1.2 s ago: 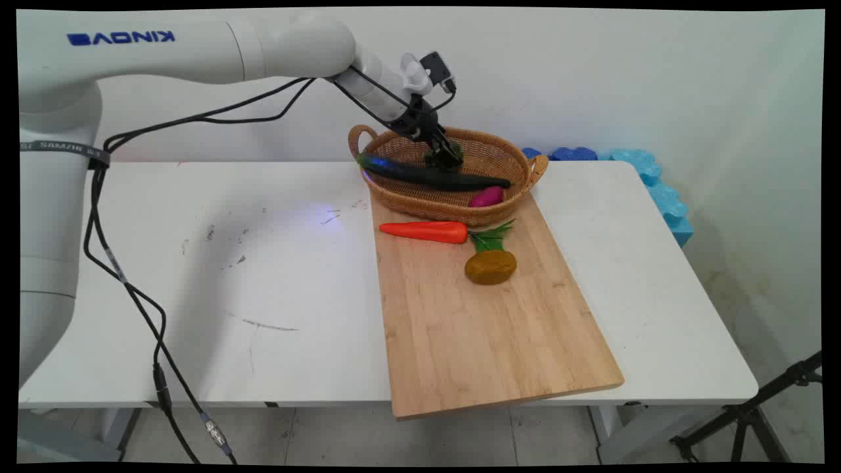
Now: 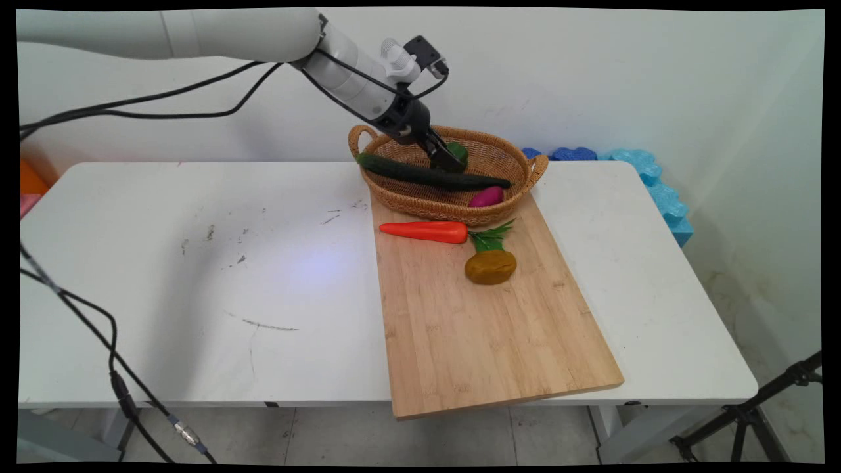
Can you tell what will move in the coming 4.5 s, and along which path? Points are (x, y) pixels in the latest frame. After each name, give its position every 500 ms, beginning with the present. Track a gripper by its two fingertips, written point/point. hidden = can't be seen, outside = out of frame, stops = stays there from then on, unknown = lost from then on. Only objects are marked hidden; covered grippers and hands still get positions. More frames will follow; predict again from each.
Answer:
brown potato: (490, 267) (490, 267) (490, 267) (490, 267) (490, 267) (492, 266) (493, 268) (487, 244) (479, 209) (472, 176)
robot gripper: (460, 171)/(457, 158) (466, 207)/(462, 189) (473, 242)/(467, 220) (480, 268)/(475, 242) (486, 282)/(481, 252) (491, 279)/(485, 255) (491, 280)/(486, 257) (484, 255)/(480, 232) (474, 221)/(471, 198) (465, 188)/(463, 166)

